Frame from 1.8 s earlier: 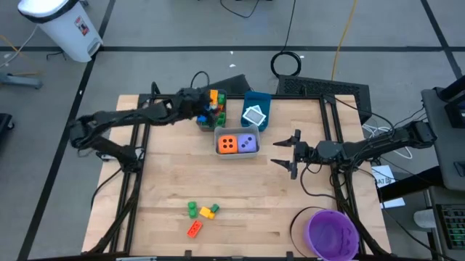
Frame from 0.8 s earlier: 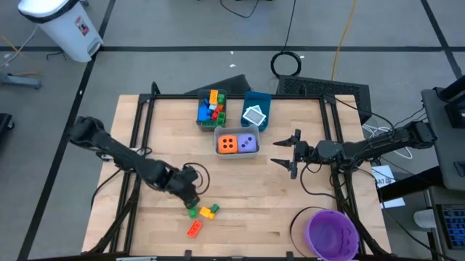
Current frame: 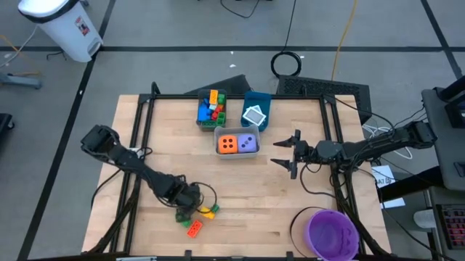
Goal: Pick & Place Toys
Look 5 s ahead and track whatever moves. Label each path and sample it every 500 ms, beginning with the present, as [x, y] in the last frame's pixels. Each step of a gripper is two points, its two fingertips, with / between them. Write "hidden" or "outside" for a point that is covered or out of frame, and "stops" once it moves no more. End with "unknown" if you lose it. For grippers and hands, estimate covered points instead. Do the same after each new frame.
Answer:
green toy block: [184, 220] [184, 220] hidden hidden [209, 182] [218, 145] [217, 106] hidden hidden hidden [214, 111]
robot's left gripper: [186, 194]/[188, 205] [191, 203]/[188, 215] [182, 209]/[178, 221] [190, 204]/[188, 216] [200, 187]/[200, 193] [216, 140]/[218, 147] [210, 104]/[214, 107] [211, 108]/[218, 112] [211, 99]/[219, 105] [226, 148]/[229, 158] [221, 194]/[222, 206]

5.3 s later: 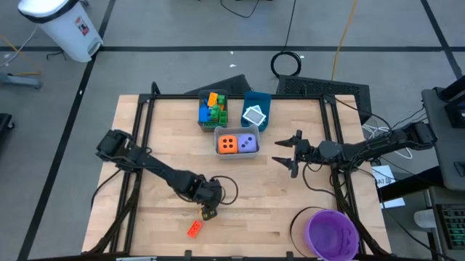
small dark green toy block: hidden hidden [220, 170] [210, 119] hidden hidden hidden [211, 107] stops
robot's left gripper: [210, 196]/[214, 207] [208, 196]/[211, 203] [223, 181]/[224, 185] [210, 110]/[213, 113] [212, 103]/[215, 105] [212, 106]/[215, 107] [213, 101]/[221, 105] [217, 111]/[223, 119] [212, 182]/[210, 194] [206, 200]/[203, 211] [209, 202]/[206, 214]

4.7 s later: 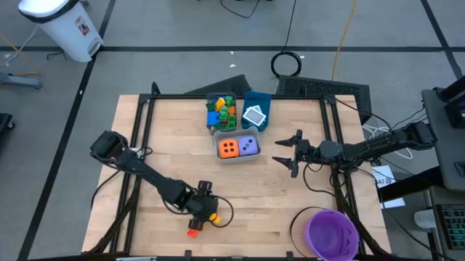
robot's left gripper: [208, 201]/[206, 212] [210, 205]/[206, 217] [211, 208]/[207, 220] [218, 198]/[216, 210] [214, 210]/[212, 218] [215, 204]/[213, 215] [215, 206]/[212, 217] [215, 210]/[212, 221] [218, 206]/[215, 217] [219, 197]/[217, 208] [220, 211]/[215, 222]
robot's right gripper: [272, 156]/[274, 143] [272, 156]/[274, 143] [272, 156]/[274, 143] [272, 156]/[274, 143] [272, 156]/[274, 143] [272, 156]/[274, 143] [272, 156]/[274, 143] [272, 156]/[274, 143] [272, 156]/[274, 143] [276, 144]/[282, 134] [276, 147]/[280, 136]

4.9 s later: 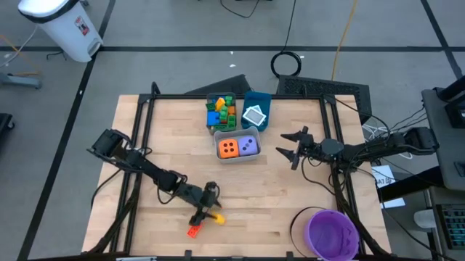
yellow toy block: [217, 217] [213, 226] [210, 231] [212, 229] [217, 206] [225, 152] [224, 127] [216, 123] [210, 120] stops
robot's left gripper: [220, 207]/[216, 218] [220, 212]/[215, 223] [218, 217]/[213, 228] [212, 223]/[207, 234] [219, 219]/[217, 225] [229, 168]/[229, 174] [212, 111]/[215, 114] [210, 107]/[221, 117] [213, 165]/[214, 181] [198, 217]/[198, 234] [193, 217]/[196, 231]

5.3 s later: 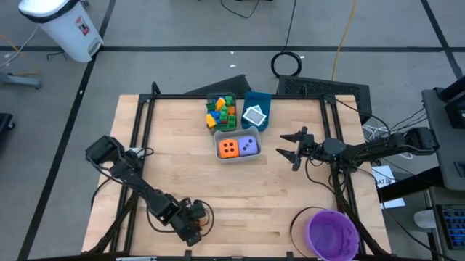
red-orange toy block: [195, 228] [212, 172] [225, 121] [218, 103] [214, 102] stops
robot's left gripper: [195, 220]/[197, 225] [221, 200]/[221, 207] [224, 106]/[228, 112] [223, 96]/[228, 99] [205, 91]/[217, 101] [179, 116]/[187, 130] [177, 130]/[182, 144] [182, 133]/[185, 149] stops
robot's right gripper: [276, 148]/[279, 137] [276, 148]/[279, 137] [276, 149]/[279, 138] [276, 149]/[279, 137] [276, 145]/[280, 133] [287, 144]/[291, 132] [292, 140]/[297, 128] [291, 141]/[296, 130] [289, 143]/[294, 131] [291, 138]/[296, 128] [291, 138]/[296, 128]

